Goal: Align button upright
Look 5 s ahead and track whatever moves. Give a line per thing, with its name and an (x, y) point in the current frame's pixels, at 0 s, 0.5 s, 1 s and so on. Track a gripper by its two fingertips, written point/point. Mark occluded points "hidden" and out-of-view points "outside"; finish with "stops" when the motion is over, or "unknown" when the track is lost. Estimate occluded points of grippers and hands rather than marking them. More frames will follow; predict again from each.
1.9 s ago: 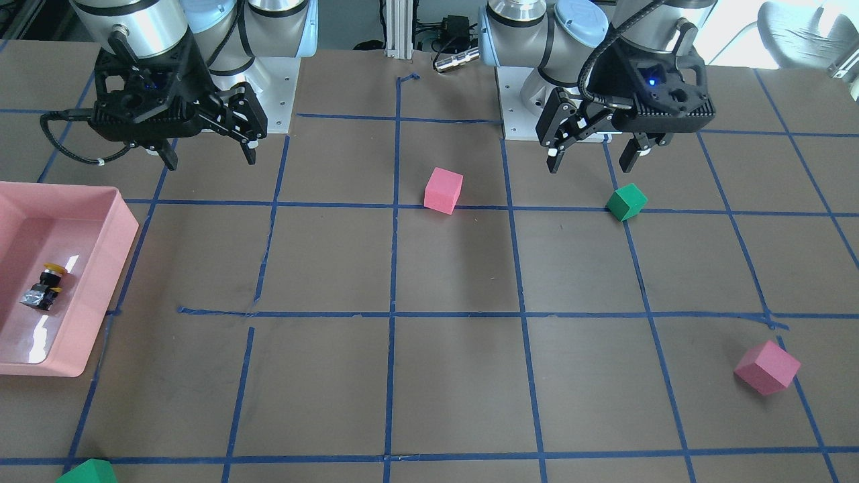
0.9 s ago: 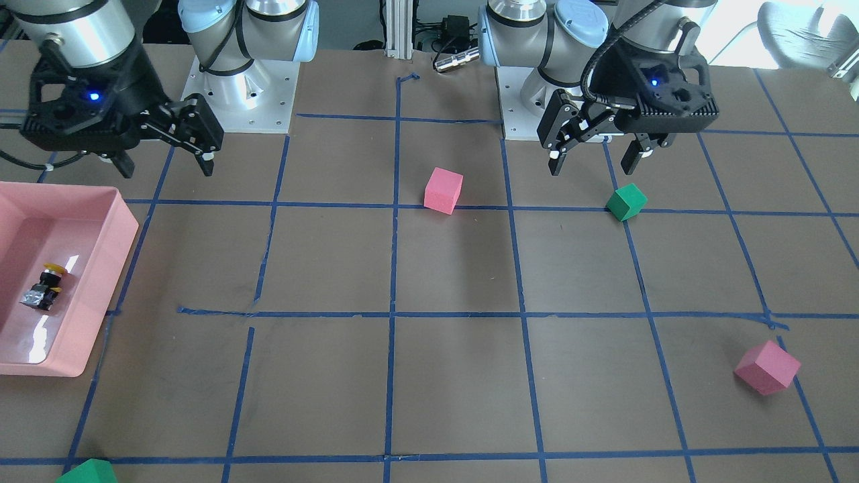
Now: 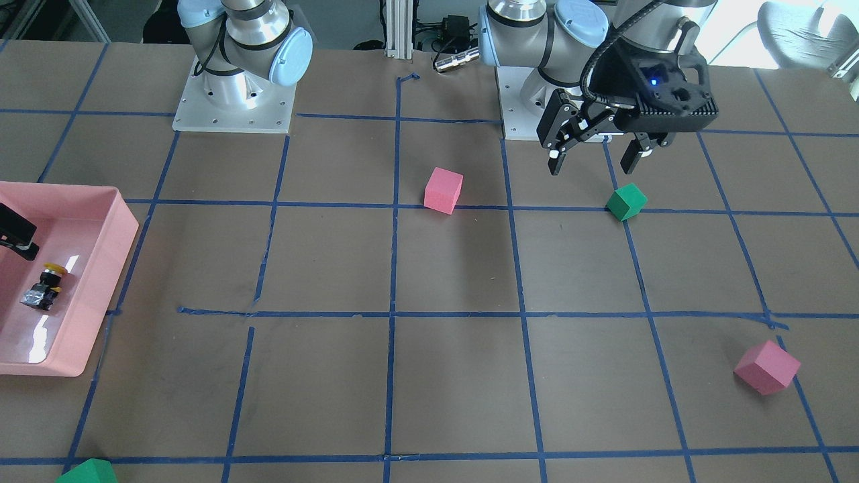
robot's right gripper: (24, 244)/outside (26, 267)/outside (31, 276)/outside (33, 280)/outside (38, 279)/outside (45, 279)/outside (53, 278)/(2, 274) (61, 275)/(11, 272) (65, 274)/(16, 271) (60, 278)/(10, 274) (57, 284)/(7, 281)

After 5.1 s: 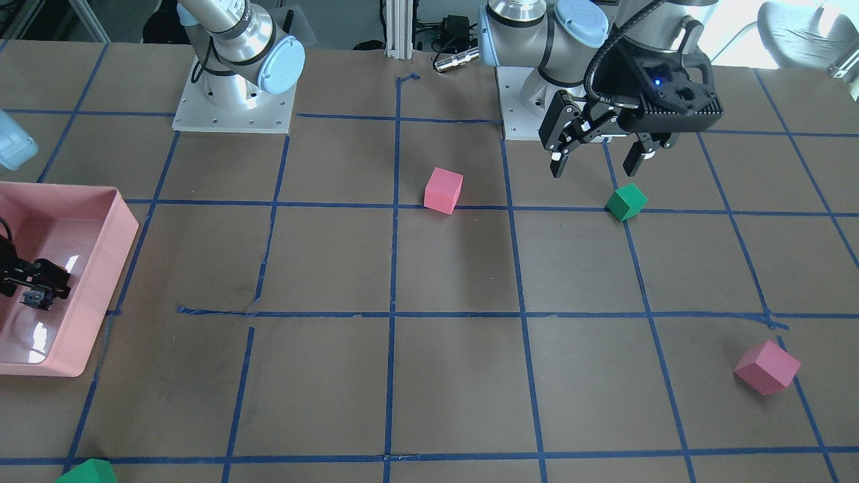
yellow-capped push button: (43, 287) (43, 287) (39, 286) (17, 277) (23, 264) (123, 277) (191, 286) hidden hidden hidden hidden
robot's right gripper: (58, 285)/(7, 282) (58, 285)/(11, 281) (47, 284)/(24, 283) (19, 276)/outside outside (127, 270)/(97, 271) (305, 304)/(279, 303) (382, 313)/(359, 312) (411, 311)/(389, 311) stops

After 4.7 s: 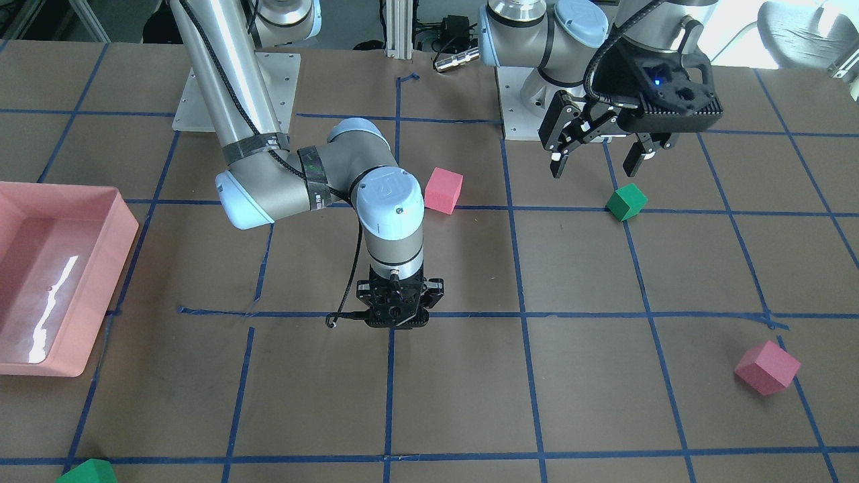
robot's left gripper: (627, 167)/(556, 173) (627, 168)/(556, 174) (626, 168)/(555, 174) (624, 167)/(553, 174) (624, 165)/(553, 171) (606, 167)/(539, 178) (559, 191)/(494, 202) (512, 203)/(452, 213) (477, 211)/(423, 222) (451, 227)/(400, 239) (445, 248)/(398, 259)
robot's right gripper: (409, 309)/(388, 309) (407, 303)/(387, 303) (413, 294)/(392, 295) (415, 290)/(383, 292) (371, 271)/(315, 275) (276, 181)/(206, 183) (256, 144)/(181, 144) stops

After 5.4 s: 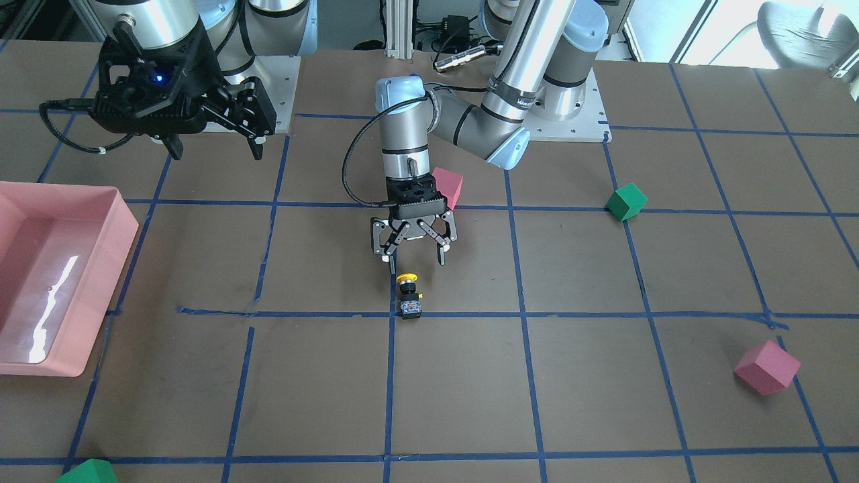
yellow-capped push button: (409, 297) (409, 297) (409, 297) (409, 297) (409, 297) (414, 297) (421, 298) (429, 298) (432, 288) (401, 268) (390, 274)
robot's left gripper: (443, 254)/(398, 265) (436, 264)/(390, 274) (435, 268)/(390, 276) (434, 271)/(394, 278) (431, 273)/(398, 279) (424, 277)/(403, 280) (426, 276)/(405, 281) (439, 276)/(419, 283) (440, 257)/(421, 268) (405, 241)/(392, 258) (391, 248)/(382, 268)

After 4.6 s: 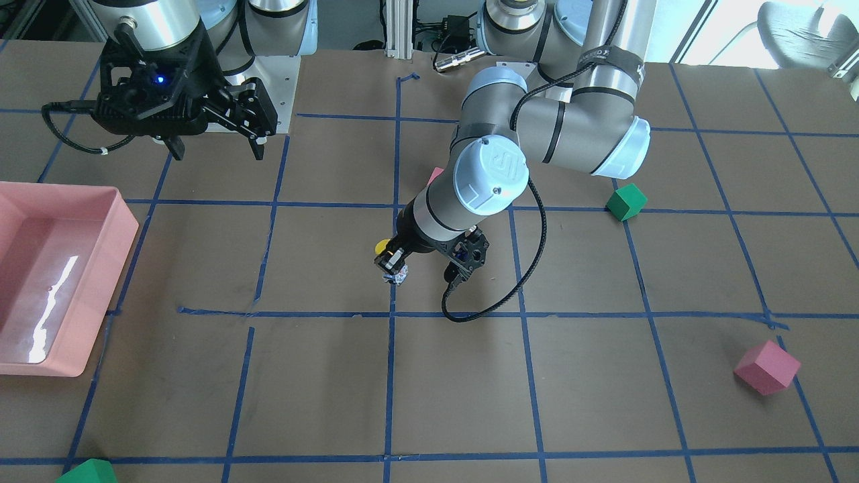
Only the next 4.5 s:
yellow-capped push button: (391, 263) (390, 277) (389, 290) (387, 294) stops
robot's left gripper: (396, 240)/(384, 257) (393, 252)/(385, 273) (390, 266)/(383, 287) (389, 272)/(383, 292) (392, 274)/(385, 295) (405, 268)/(394, 310) (419, 274)/(405, 323) (448, 245)/(424, 288) (535, 173)/(489, 206) (634, 171)/(563, 182)
robot's right gripper: (253, 147)/(179, 146) (253, 147)/(179, 146) (253, 147)/(179, 145) (253, 147)/(179, 145) (254, 147)/(181, 146) (255, 147)/(181, 146) (257, 147)/(184, 147) (267, 152)/(194, 151) (266, 154)/(194, 150) (284, 170)/(215, 160)

